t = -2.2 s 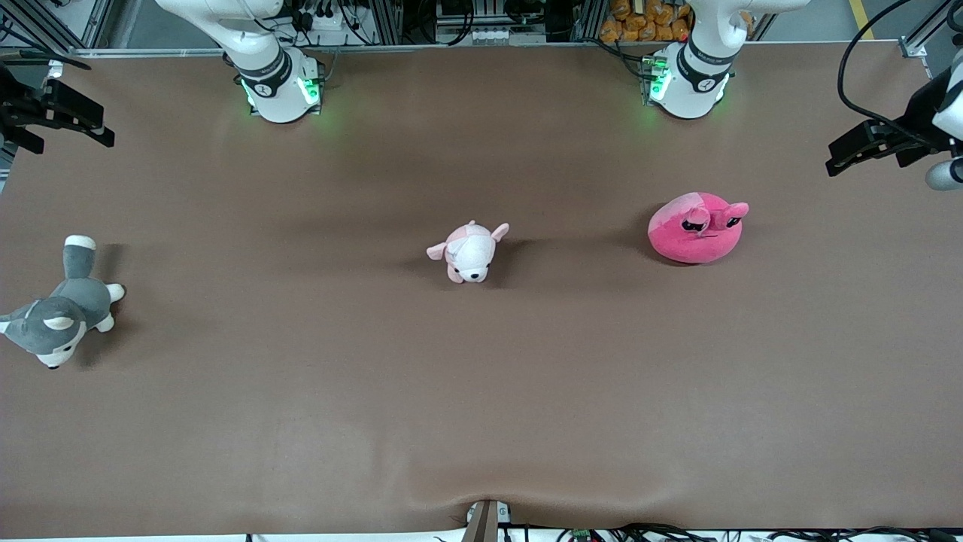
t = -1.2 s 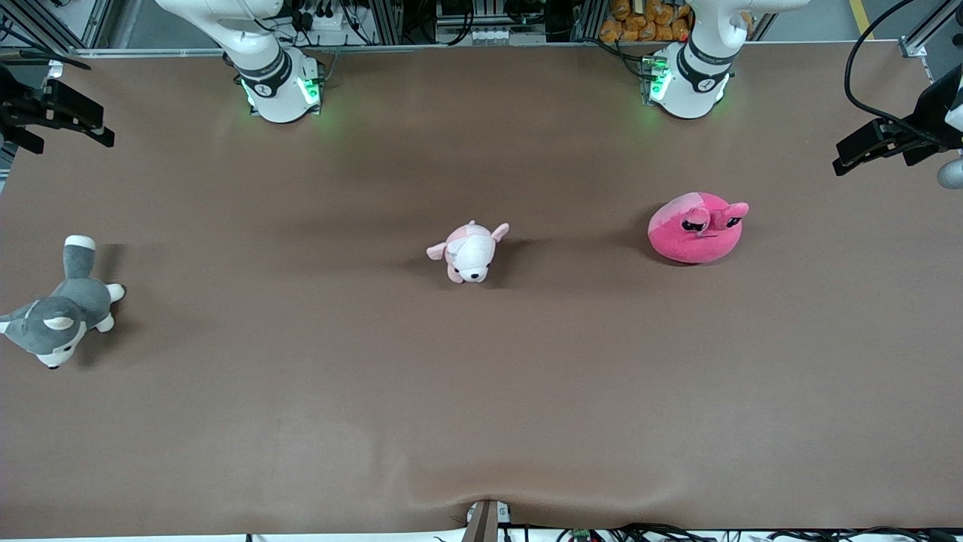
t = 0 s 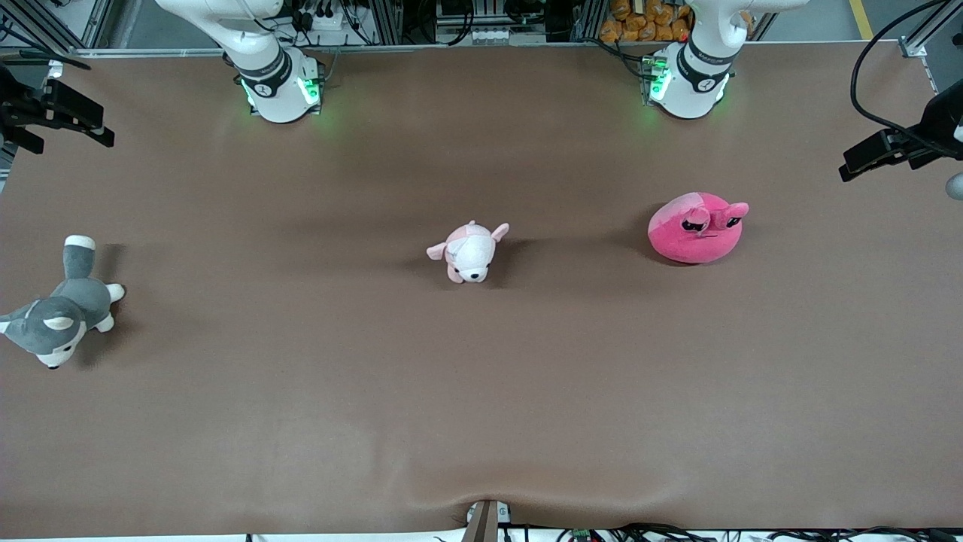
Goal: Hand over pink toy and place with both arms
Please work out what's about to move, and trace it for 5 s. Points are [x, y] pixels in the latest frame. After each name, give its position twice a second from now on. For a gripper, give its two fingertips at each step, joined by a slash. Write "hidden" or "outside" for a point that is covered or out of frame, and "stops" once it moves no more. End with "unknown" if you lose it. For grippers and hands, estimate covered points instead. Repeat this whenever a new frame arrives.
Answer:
bright pink round plush toy: [697, 229] [697, 229] [697, 229] [697, 229] [697, 229] [697, 229] [697, 229] [696, 228] [695, 227] [692, 235] [670, 247]
robot's left gripper: [848, 176]/[911, 164] [843, 184]/[900, 161] [830, 205]/[847, 152] [805, 217]/[809, 163] [761, 228]/[756, 181] [746, 229]/[741, 185] [741, 226]/[737, 187] [736, 222]/[733, 193] [734, 215]/[733, 204] [728, 221]/[727, 214] [723, 222]/[722, 215]
robot's right gripper: [45, 147]/[110, 140] [45, 147]/[110, 140] [45, 147]/[110, 140] [45, 147]/[110, 140] [45, 147]/[110, 140] [45, 147]/[110, 141] [48, 163]/[113, 158] [32, 188]/[96, 186] [31, 192]/[95, 190] [49, 188]/[107, 195] [153, 169]/[185, 201]

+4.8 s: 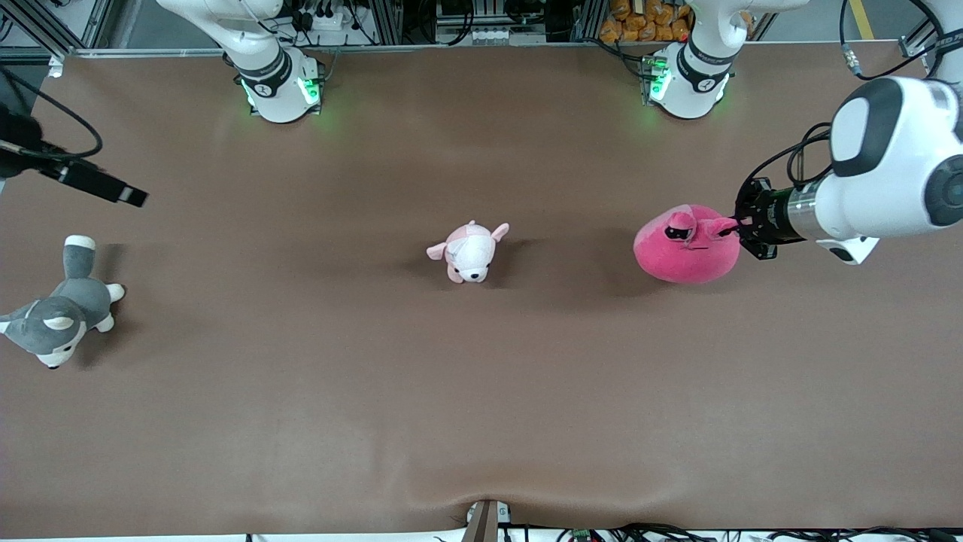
bright pink round plush toy: [688, 245] [643, 250] [571, 234] [515, 241] [503, 236] [478, 239] [424, 247] [348, 262] [252, 286] [246, 277] [245, 276]
robot's left gripper: [728, 222]/[728, 215] [687, 220]/[686, 214] [611, 198]/[611, 191] [533, 199]/[532, 193] [526, 198]/[525, 192] [526, 200]/[524, 190] [536, 220]/[528, 172] [610, 254]/[598, 196] [653, 261]/[665, 209] [738, 239]/[787, 211] [773, 214]/[829, 200]
robot's right gripper: [102, 178]/[143, 199] [257, 173]/[280, 218] [410, 184]/[415, 237] [479, 176]/[476, 228] [475, 191]/[473, 223] [465, 214]/[465, 221] [437, 232]/[436, 238] [311, 259]/[311, 265] [203, 279]/[205, 284] [205, 273]/[208, 278] [152, 264]/[170, 295]

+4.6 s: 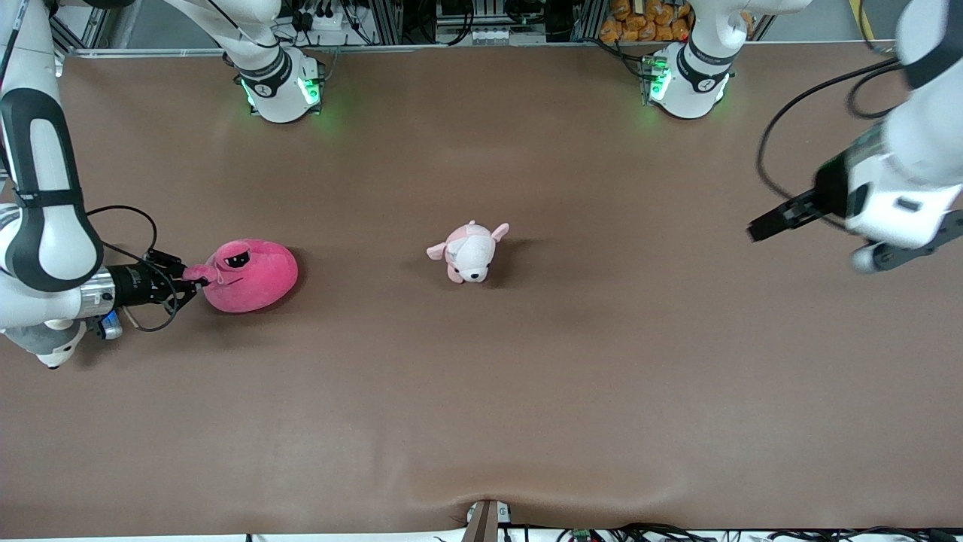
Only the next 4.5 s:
robot's left gripper: [755, 233]/[806, 209] [774, 215]/[829, 202] [795, 188]/[852, 178] [805, 166]/[867, 160] [815, 160]/[878, 154] [819, 154]/[885, 150] [832, 148]/[898, 145] [838, 145]/[904, 141] [840, 144]/[905, 136] [840, 140]/[905, 132]
robot's right gripper: [203, 272]/[207, 280] [138, 261]/[160, 296] [62, 202]/[113, 209] [75, 141]/[143, 132] [59, 126]/[128, 121] [56, 129]/[125, 124] [50, 132]/[119, 128] stops

